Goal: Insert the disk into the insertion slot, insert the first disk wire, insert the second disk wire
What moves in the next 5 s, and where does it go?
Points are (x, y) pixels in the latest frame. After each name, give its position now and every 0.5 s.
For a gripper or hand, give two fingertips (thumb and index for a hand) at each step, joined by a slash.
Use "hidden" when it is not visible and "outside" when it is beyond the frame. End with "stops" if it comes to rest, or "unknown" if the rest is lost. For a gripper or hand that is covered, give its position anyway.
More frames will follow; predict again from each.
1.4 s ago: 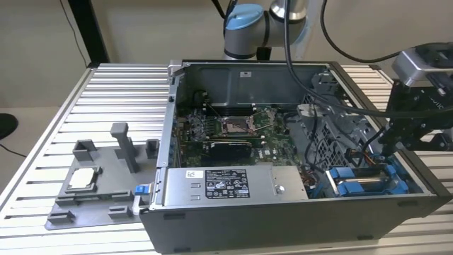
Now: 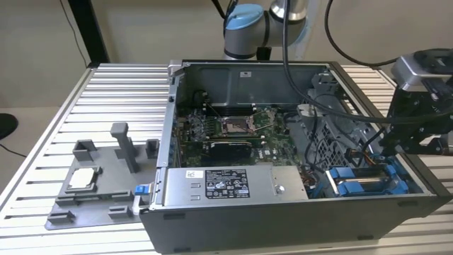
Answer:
gripper: (381, 125)/(403, 167) (382, 126)/(402, 169) (383, 127)/(402, 169) (384, 128)/(403, 170) (385, 128)/(403, 170) (385, 128)/(403, 170) (388, 152)/(388, 152) (390, 150)/(390, 150) (391, 148)/(391, 148) (388, 154)/(388, 154) (383, 160)/(383, 160)

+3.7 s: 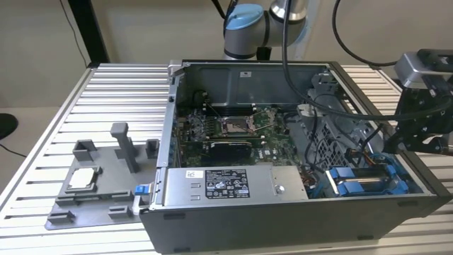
black disk cable with connector: (370, 138) (368, 140) (367, 142) (365, 142) (362, 142) stops
human hand: outside outside outside outside outside outside outside (1, 211)/(8, 198) (0, 212)/(5, 206) stops
gripper: (392, 148)/(392, 148) (390, 150)/(390, 150) (386, 157)/(386, 157) (381, 161)/(381, 161) (372, 160)/(372, 160) stops

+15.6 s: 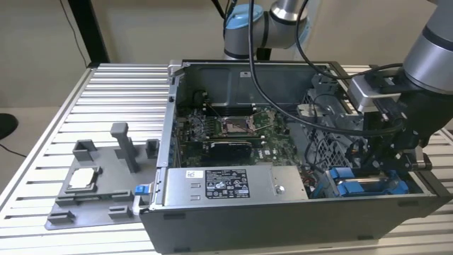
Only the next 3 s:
gripper: (367, 168)/(367, 168) (366, 168)/(366, 168) (359, 143)/(383, 186) (365, 134)/(392, 178) (372, 125)/(401, 169) (377, 117)/(408, 161) (387, 143)/(387, 143)

